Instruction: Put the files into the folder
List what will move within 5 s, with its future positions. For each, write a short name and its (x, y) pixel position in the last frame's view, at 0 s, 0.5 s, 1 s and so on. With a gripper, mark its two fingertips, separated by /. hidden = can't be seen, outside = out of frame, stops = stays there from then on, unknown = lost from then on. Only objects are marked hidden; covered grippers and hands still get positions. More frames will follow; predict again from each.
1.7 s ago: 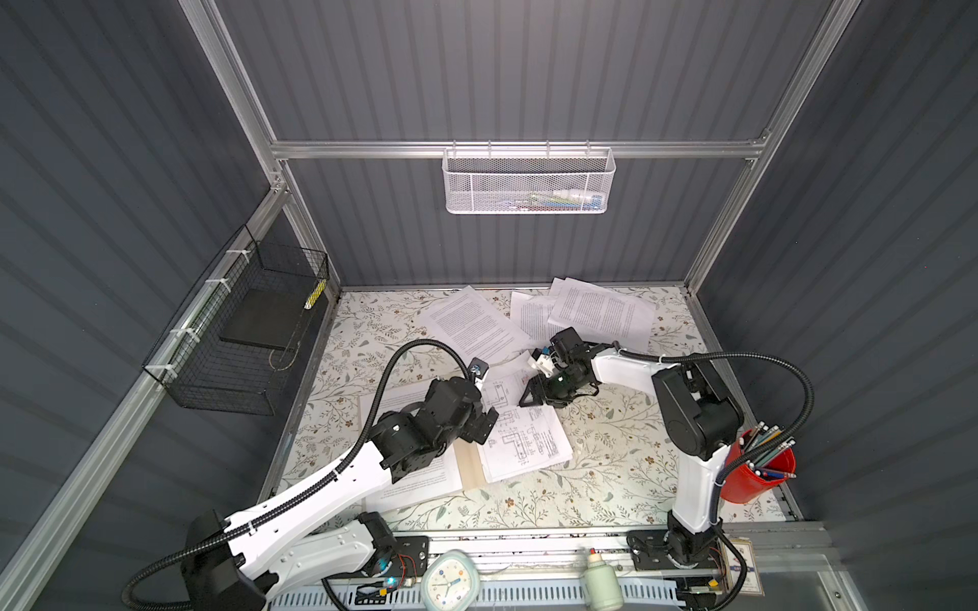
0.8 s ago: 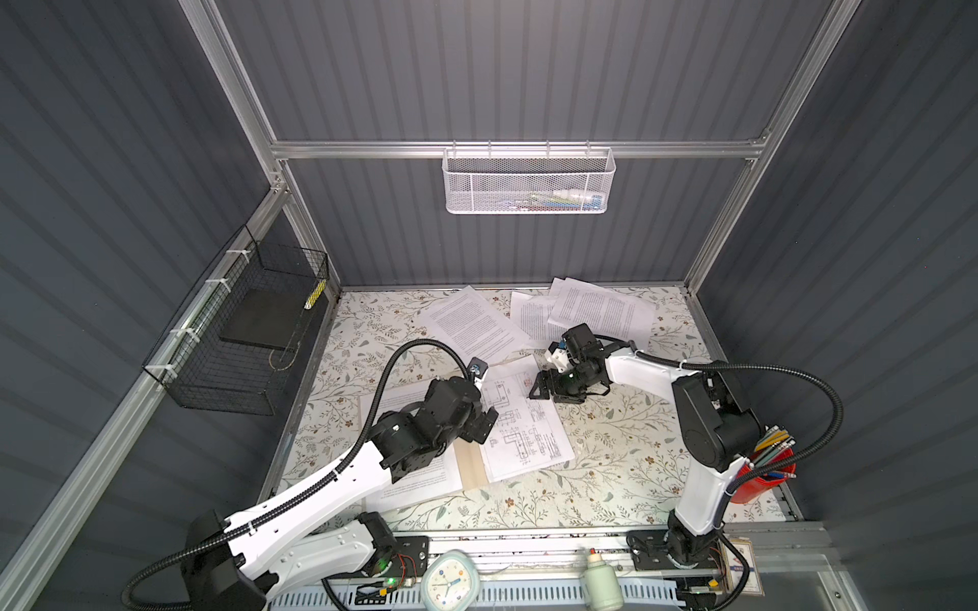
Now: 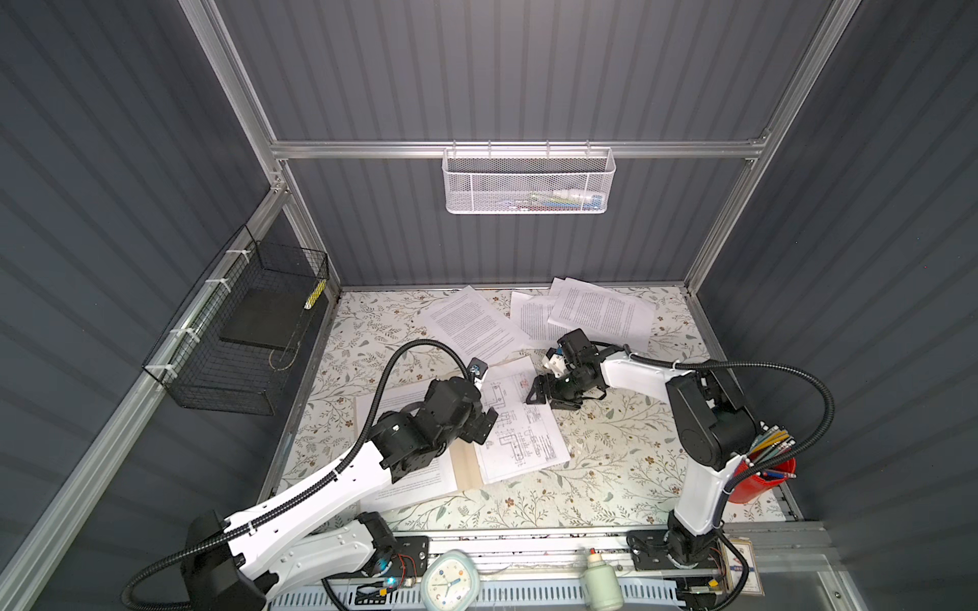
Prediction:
printed text sheet: (475, 327) (475, 327) (475, 327) (475, 327) (475, 327) (475, 327) (477, 327) (486, 327) (501, 327) stops
robot's left gripper: (452, 387)/(490, 409) (452, 387)/(490, 409) (452, 387)/(490, 409) (452, 388)/(490, 409) (451, 391)/(490, 405) (445, 358)/(478, 353) (449, 332)/(479, 329) (460, 331)/(489, 331) (479, 331)/(507, 333) stops
robot's right gripper: (528, 400)/(549, 404) (527, 395)/(550, 398) (524, 394)/(546, 397) (522, 395)/(544, 398) (526, 384)/(551, 389) (519, 332)/(541, 338) (517, 327)/(537, 335) (522, 324)/(540, 333) (520, 325)/(535, 335) (530, 327)/(546, 338) (535, 332)/(550, 343)

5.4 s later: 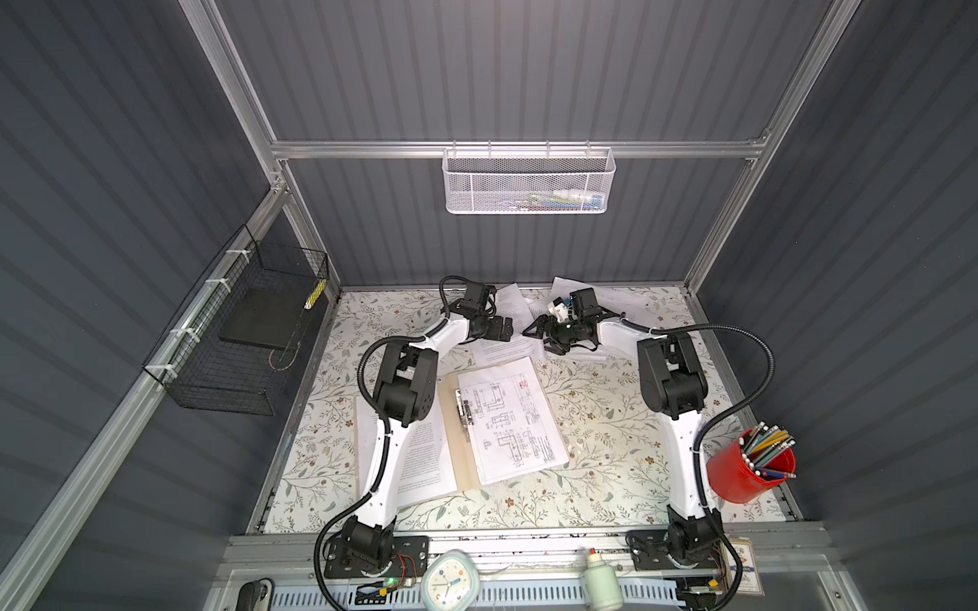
printed text sheet: (503, 327) (510, 327) (514, 325) (518, 323) (538, 298) (570, 309) (532, 348) (519, 390) (512, 415) stops
robot's left gripper: (484, 329)/(513, 332) (490, 330)/(519, 334) (491, 330)/(519, 334) (493, 330)/(521, 333) (488, 294)/(520, 295) (453, 340)/(489, 342) (417, 374)/(457, 377) (415, 377)/(456, 380) (421, 380)/(460, 384) (423, 388)/(462, 393) (424, 389)/(463, 394)
robot's right gripper: (525, 333)/(539, 344) (521, 326)/(532, 334) (528, 322)/(533, 327) (534, 328)/(534, 328) (555, 294)/(555, 294) (579, 299)/(579, 299) (531, 334)/(531, 334) (547, 391)/(547, 391) (535, 399)/(535, 399) stops

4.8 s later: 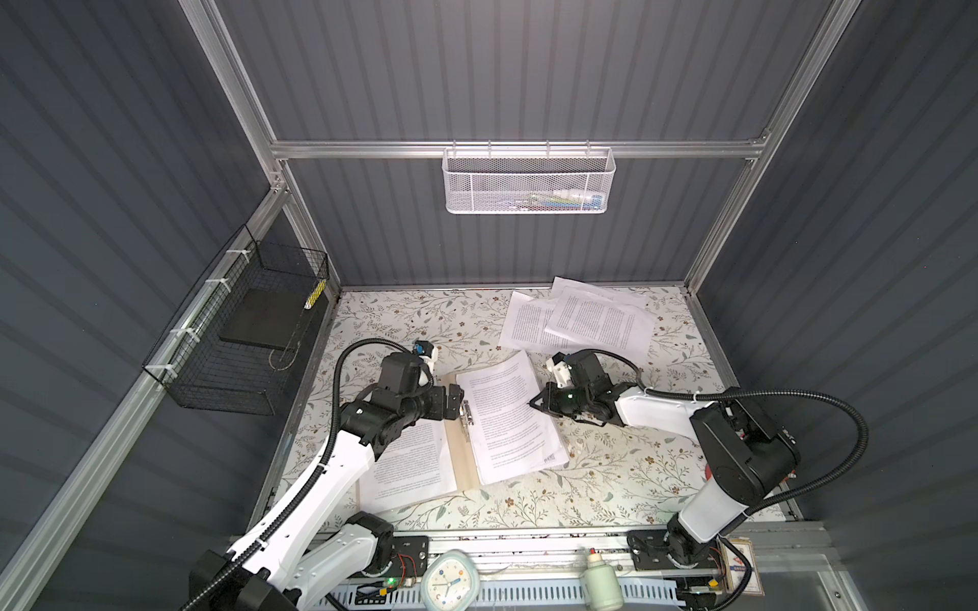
robot's left gripper: (424, 389)/(463, 394) (424, 389)/(463, 394) (424, 389)/(463, 394) (424, 389)/(463, 394) (425, 390)/(463, 394) (426, 391)/(464, 395) (446, 379)/(481, 381) (495, 347)/(527, 346) (518, 328)/(547, 327) (518, 334)/(546, 333) (521, 336)/(548, 337)
robot's right gripper: (531, 402)/(531, 402) (529, 403)/(530, 403) (528, 404)/(529, 405) (525, 403)/(537, 407) (525, 405)/(537, 409) (528, 399)/(549, 405) (565, 351)/(590, 362) (588, 328)/(611, 344) (587, 340)/(607, 358) stops

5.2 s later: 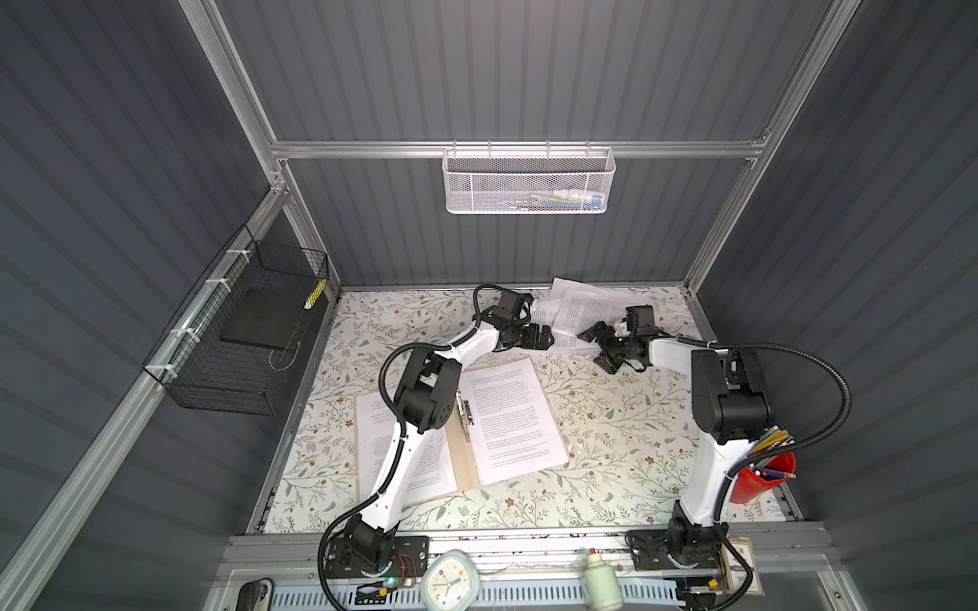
printed text sheet: (559, 327) (564, 325) (564, 325) (565, 324) (575, 327) (589, 338) (583, 350) (531, 361) (516, 394) (526, 407) (521, 408)
robot's left gripper: (526, 340)/(554, 341) (532, 344)/(560, 344) (533, 345)/(561, 345) (535, 346)/(562, 346) (536, 335)/(564, 334) (525, 306)/(555, 306) (488, 326)/(523, 330) (446, 357)/(485, 367) (438, 371)/(477, 383) (440, 372)/(478, 385) (443, 378)/(481, 390)
robot's right gripper: (580, 336)/(595, 357) (573, 335)/(582, 354) (567, 328)/(575, 347) (566, 335)/(569, 344) (582, 347)/(582, 347) (606, 352)/(606, 353) (613, 334)/(613, 334) (539, 336)/(539, 336) (546, 381)/(546, 381) (558, 396)/(558, 396) (550, 394)/(550, 394)

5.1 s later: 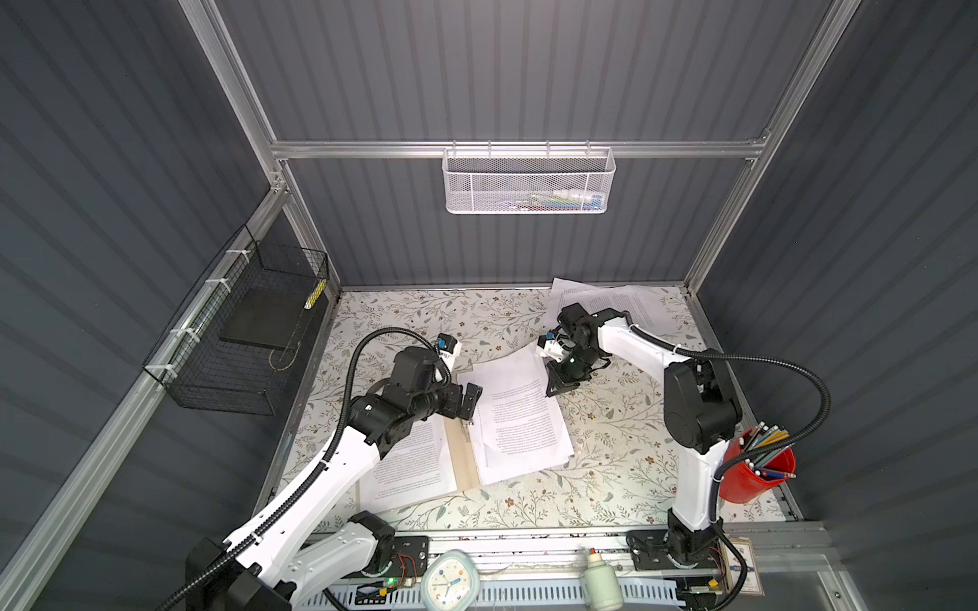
robot's left gripper: (443, 378)/(481, 391) (445, 386)/(482, 400) (444, 398)/(480, 411) (444, 398)/(480, 411) (445, 398)/(480, 411) (445, 398)/(480, 411) (445, 399)/(481, 412) (448, 402)/(483, 414) (454, 397)/(489, 407) (461, 390)/(496, 398) (466, 381)/(500, 389)
robot's right gripper: (548, 394)/(548, 394) (541, 400)/(541, 400) (538, 399)/(538, 399) (536, 403)/(536, 403) (531, 403)/(538, 401) (529, 398)/(537, 396) (532, 392)/(552, 390) (602, 338)/(627, 350) (590, 316)/(608, 331) (580, 322)/(597, 340) (592, 346)/(609, 366)

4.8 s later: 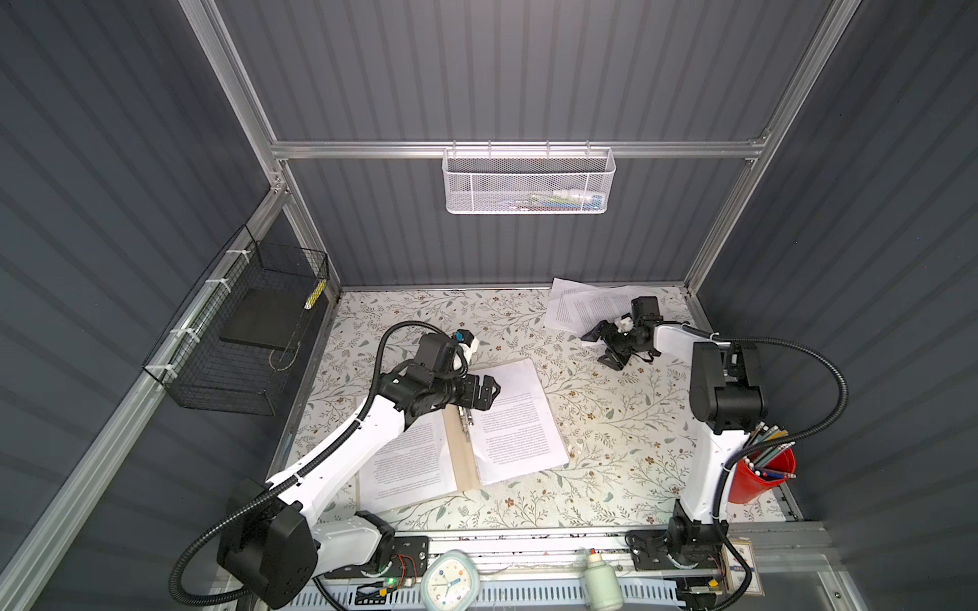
printed text sheet: (617, 313) (617, 313) (619, 315) (623, 317) (624, 331) (622, 365) (620, 385) stops
robot's left gripper: (464, 382)/(499, 390) (465, 381)/(500, 388) (463, 381)/(498, 389) (463, 382)/(498, 390) (459, 382)/(495, 391) (477, 380)/(511, 387) (562, 370)/(594, 382) (587, 379)/(617, 389) (578, 382)/(609, 392) (564, 382)/(596, 391) (561, 383)/(594, 392)
robot's right gripper: (584, 338)/(599, 357) (588, 321)/(608, 336) (574, 321)/(599, 336) (568, 327)/(593, 341) (575, 350)/(604, 363) (586, 400)/(615, 418) (619, 361)/(643, 383) (645, 356)/(668, 382) (654, 359)/(677, 386) (661, 355)/(685, 382) (655, 351)/(675, 379)

